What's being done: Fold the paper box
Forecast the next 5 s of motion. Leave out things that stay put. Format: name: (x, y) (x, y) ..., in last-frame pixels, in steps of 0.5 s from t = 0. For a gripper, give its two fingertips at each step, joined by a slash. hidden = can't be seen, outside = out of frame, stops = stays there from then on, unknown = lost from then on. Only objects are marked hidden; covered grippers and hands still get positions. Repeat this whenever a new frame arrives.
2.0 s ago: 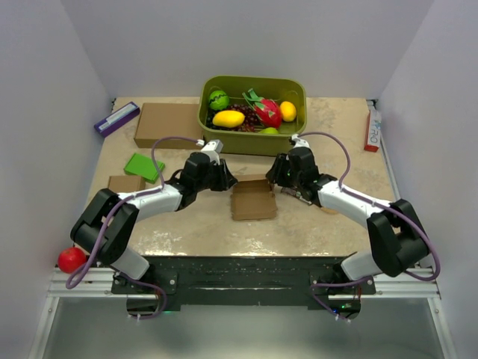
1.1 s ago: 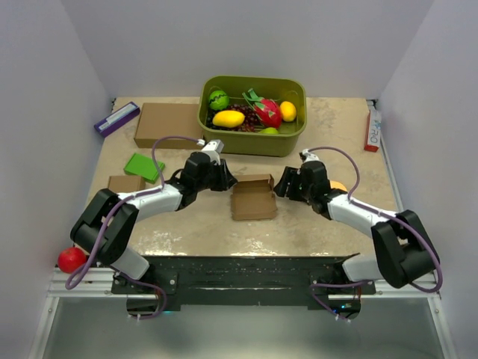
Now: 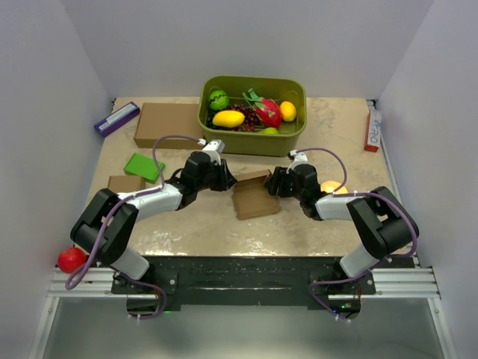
brown paper box with lid: (255, 195) (256, 193) (255, 191) (255, 191) (255, 190) (252, 194) (249, 199) (250, 204) (249, 206) (251, 206) (253, 204)
robot's left gripper: (232, 180)/(236, 180) (232, 180)/(235, 180) (232, 180)/(235, 180) (232, 179)/(235, 180) (232, 179)/(235, 179) (228, 178)/(240, 180) (213, 167)/(230, 172) (220, 179)/(236, 182) (224, 186)/(238, 187) (229, 187)/(236, 188) (230, 188)/(236, 188)
robot's right gripper: (266, 184)/(277, 183) (263, 180)/(273, 178) (263, 177)/(267, 176) (264, 176)/(266, 176) (265, 175)/(267, 175) (264, 176)/(266, 176) (265, 188)/(266, 188) (265, 194)/(266, 194) (264, 194)/(265, 194) (264, 193)/(267, 192) (263, 192)/(274, 190)

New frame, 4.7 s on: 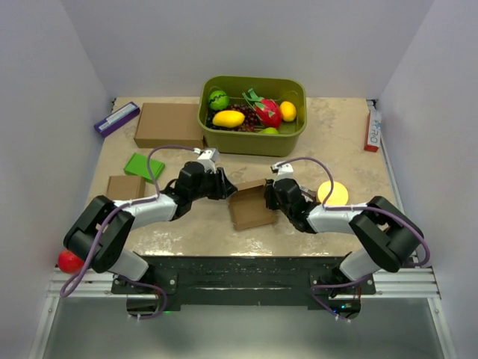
brown paper box with lid: (252, 205) (254, 203) (255, 201) (254, 199) (253, 197) (252, 193) (251, 193) (251, 192) (252, 191) stops
robot's left gripper: (229, 188)/(236, 188) (230, 187)/(236, 188) (231, 187)/(236, 187) (230, 184)/(236, 184) (231, 181)/(236, 182) (229, 179)/(234, 180) (229, 178)/(234, 178) (230, 176)/(235, 176) (231, 175)/(236, 176) (229, 179)/(237, 180) (219, 172)/(235, 175)
robot's right gripper: (265, 194)/(270, 193) (264, 190)/(276, 188) (265, 185)/(274, 183) (261, 183)/(272, 180) (262, 182)/(266, 180) (260, 177)/(262, 177) (261, 176)/(263, 175) (263, 175)/(265, 175) (265, 175)/(267, 175) (265, 186)/(276, 186) (270, 187)/(288, 188)

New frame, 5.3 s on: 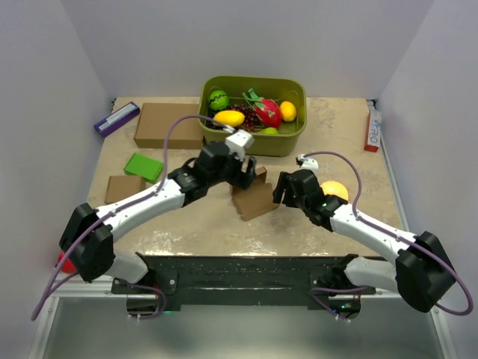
brown paper box with lid: (254, 194) (255, 197) (255, 197) (258, 187) (261, 183) (259, 184) (260, 185) (257, 176) (256, 172) (248, 180) (242, 188)
robot's left gripper: (237, 165)/(255, 175) (238, 173)/(251, 189) (239, 171)/(247, 181) (234, 170)/(238, 173) (237, 170)/(241, 173) (238, 172)/(241, 174) (239, 173)/(243, 177) (233, 164)/(253, 179) (229, 155)/(248, 172) (217, 153)/(233, 168) (216, 151)/(234, 166)
robot's right gripper: (275, 192)/(292, 194) (291, 188)/(308, 192) (287, 194)/(303, 197) (281, 196)/(296, 199) (273, 198)/(288, 203) (267, 183)/(282, 190) (274, 189)/(276, 190) (275, 174)/(275, 174) (272, 161)/(272, 161) (258, 171)/(258, 170) (254, 174)/(254, 174)

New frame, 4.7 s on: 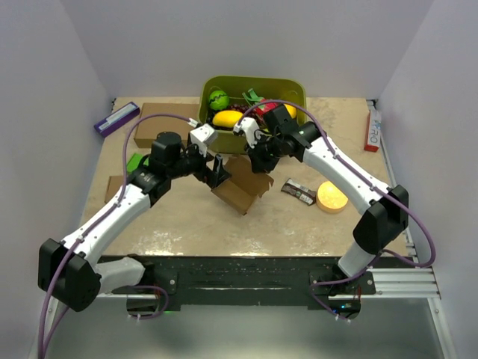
robot's left gripper: (214, 158)/(231, 173) (218, 154)/(234, 169) (226, 164)/(233, 170) (231, 177)/(231, 177) (224, 176)/(224, 176) (228, 175)/(228, 175) (222, 171)/(229, 177) (216, 164)/(230, 173) (194, 145)/(211, 149) (177, 153)/(197, 157) (175, 153)/(196, 158)
robot's right gripper: (254, 170)/(254, 169) (254, 174)/(254, 174) (253, 175)/(253, 174) (255, 176)/(263, 162) (285, 171)/(302, 162) (288, 190)/(300, 181) (295, 192)/(302, 187) (300, 191)/(302, 189) (272, 179)/(274, 178) (241, 204)/(242, 202) (244, 192)/(245, 190)

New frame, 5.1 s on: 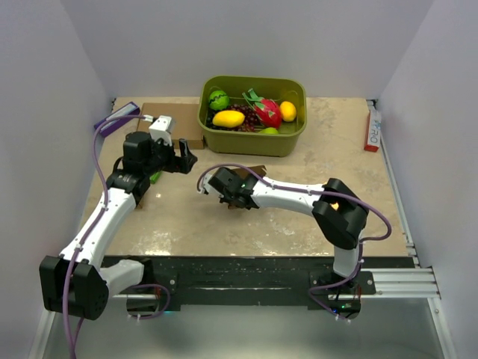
brown paper box with lid: (245, 187) (245, 187) (245, 187) (245, 187) (245, 187) (245, 187) (245, 187) (242, 189) (243, 195) (245, 197) (246, 198)
robot's left gripper: (175, 153)/(196, 158) (177, 155)/(197, 160) (177, 155)/(197, 160) (178, 156)/(198, 161) (184, 161)/(202, 166) (189, 176)/(206, 179) (202, 173)/(218, 178) (205, 176)/(221, 181) (209, 178)/(224, 183) (206, 184)/(223, 191) (190, 169)/(210, 172)
robot's right gripper: (245, 193)/(246, 190) (244, 192)/(245, 190) (241, 191)/(242, 187) (239, 197)/(244, 182) (265, 166)/(280, 157) (276, 167)/(285, 165) (270, 169)/(278, 167) (260, 178)/(269, 176) (263, 187)/(272, 188) (270, 185)/(283, 187) (277, 179)/(295, 183)

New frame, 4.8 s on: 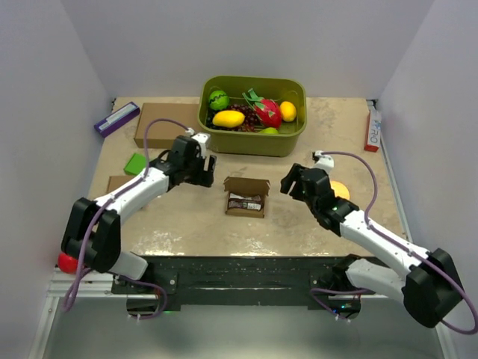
brown paper box with lid: (246, 197) (246, 198) (246, 198) (247, 198) (247, 197) (247, 197) (247, 196) (247, 195) (246, 195) (246, 185) (246, 174)
dark wrapped snack bar: (245, 203) (246, 202) (246, 202) (246, 202) (246, 202) (246, 202) (246, 202) (246, 202) (246, 201) (245, 192) (245, 181)
robot's left gripper: (193, 175)/(212, 180) (209, 163)/(226, 163) (219, 174)/(233, 173) (221, 183)/(233, 182) (215, 176)/(231, 175) (212, 186)/(228, 186) (217, 185)/(229, 189) (221, 189)/(227, 191) (223, 189)/(225, 190) (224, 187)/(224, 187) (229, 165)/(229, 165)
robot's right gripper: (282, 181)/(299, 185) (262, 174)/(278, 178) (257, 178)/(272, 184) (259, 182)/(271, 187) (259, 163)/(278, 167) (257, 170)/(275, 171) (266, 173)/(278, 170) (264, 180)/(273, 174) (262, 179)/(268, 174) (260, 174)/(260, 174) (265, 163)/(265, 163)

